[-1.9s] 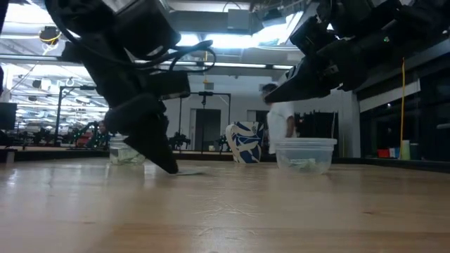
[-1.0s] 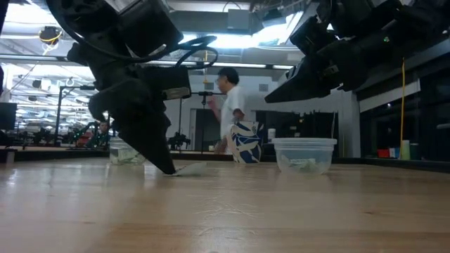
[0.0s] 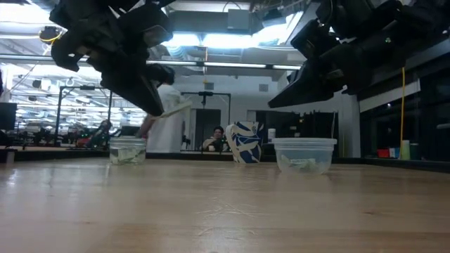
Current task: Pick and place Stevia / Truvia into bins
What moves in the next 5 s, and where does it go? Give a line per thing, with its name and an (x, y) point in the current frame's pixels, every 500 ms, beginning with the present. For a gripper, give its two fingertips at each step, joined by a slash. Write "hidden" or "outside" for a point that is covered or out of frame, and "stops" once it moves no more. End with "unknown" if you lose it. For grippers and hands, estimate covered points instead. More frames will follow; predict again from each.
pale green sweetener packet: (171, 110) (157, 98) (149, 96) (144, 103) (136, 118) (133, 113) (129, 124) (126, 135) (124, 145) (124, 147) (124, 150)
robot's left gripper: (160, 114)/(160, 114) (151, 115)/(151, 115) (140, 76)/(140, 76) (135, 110)/(135, 110) (124, 124)/(124, 124) (122, 111)/(122, 111) (120, 117)/(120, 117) (118, 131)/(118, 131) (116, 137)/(116, 137) (115, 140)/(115, 140) (123, 138)/(123, 138)
robot's right gripper: (267, 106)/(267, 106) (267, 104)/(266, 104) (267, 104)/(266, 104) (267, 105)/(267, 105) (267, 105)/(267, 105) (267, 114)/(267, 114) (261, 116)/(261, 116) stops

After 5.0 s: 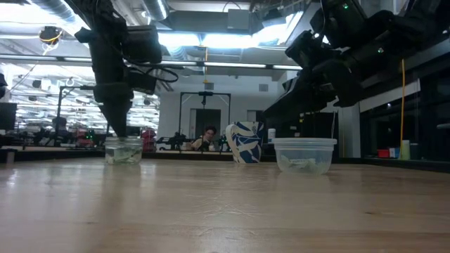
robot's left gripper: (123, 138)/(123, 138) (137, 118)/(136, 118) (131, 95)/(131, 95) (118, 74)/(118, 74) (90, 90)/(90, 90) (75, 84)/(75, 84) outside outside outside outside outside
robot's right gripper: (261, 116)/(261, 116) (261, 116)/(261, 115) (263, 114)/(262, 114) (262, 107)/(262, 107) (257, 95)/(256, 95) (254, 90)/(254, 90) (253, 85)/(252, 85) (257, 82)/(256, 83) (255, 76)/(254, 77) (257, 76)/(256, 77) (261, 69)/(260, 70)

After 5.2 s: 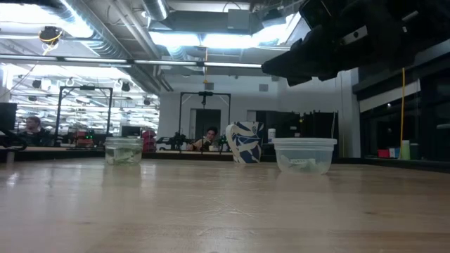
pale sweetener packet: hidden hidden hidden hidden hidden (52, 80) (131, 70) (185, 39) (211, 31) (218, 14) (224, 14)
robot's left gripper: outside outside outside outside outside (48, 68)/(48, 68) (120, 64)/(120, 64) (177, 22)/(177, 22) (202, 22)/(202, 22) (198, 5)/(198, 5) (220, 15)/(220, 15)
robot's right gripper: (260, 69)/(259, 69) (259, 64)/(258, 65) (259, 63)/(258, 64) (259, 62)/(258, 63) (259, 63)/(258, 64) (258, 65)/(257, 65) (258, 65)/(257, 66) (267, 63)/(265, 63) (259, 61)/(256, 62) (256, 31)/(246, 38) (240, 28)/(230, 35)

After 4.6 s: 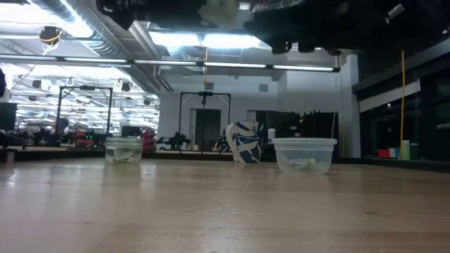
pale sweetener packet: (219, 10) (226, 15) (232, 21) (235, 23) (237, 24) (238, 26) (238, 63) (274, 87) (294, 112) (303, 128) (307, 140)
robot's left gripper: (202, 1)/(202, 1) (221, 14)/(221, 14) (220, 15)/(220, 15) (222, 15)/(222, 15) (229, 18)/(229, 18) outside (201, 35)/(197, 33) (171, 76)/(171, 76) (153, 60)/(153, 60) stops
robot's right gripper: (251, 21)/(242, 29) (237, 34)/(228, 41) (235, 34)/(227, 40) (234, 23)/(232, 24) (232, 24)/(232, 24) (233, 27)/(233, 27) (232, 59)/(232, 59) (264, 83)/(264, 83) (291, 108)/(291, 108) (302, 122)/(302, 122) (296, 128)/(296, 128)

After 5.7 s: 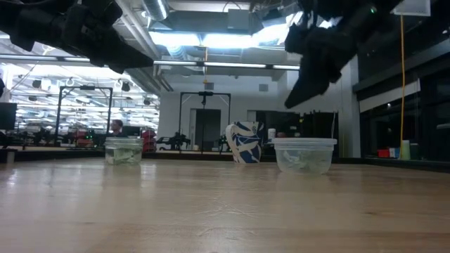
robot's left gripper: (152, 62)/(152, 62) (152, 62)/(151, 62) (153, 58)/(153, 58) (148, 57)/(148, 57) (130, 48)/(130, 48) (120, 51)/(120, 51) (120, 51)/(120, 51) (123, 66)/(123, 66) stops
robot's right gripper: (285, 107)/(285, 109) (281, 69)/(281, 69) (296, 83)/(296, 83) (293, 74)/(293, 74) (294, 77)/(294, 77) (295, 78)/(295, 78) (293, 74)/(293, 74) (296, 68)/(296, 68) (319, 73)/(319, 73) (327, 74)/(327, 74) (328, 77)/(328, 77)

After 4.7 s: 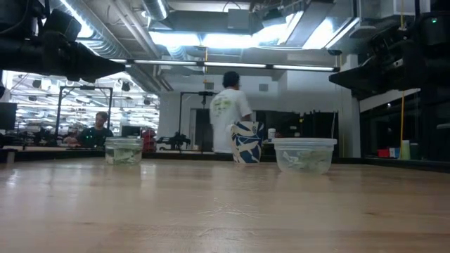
robot's right gripper: (328, 78)/(327, 79) (328, 78)/(328, 78) (328, 78)/(328, 78) (329, 78)/(328, 78) (339, 78)/(339, 78) (370, 63)/(369, 63) stops

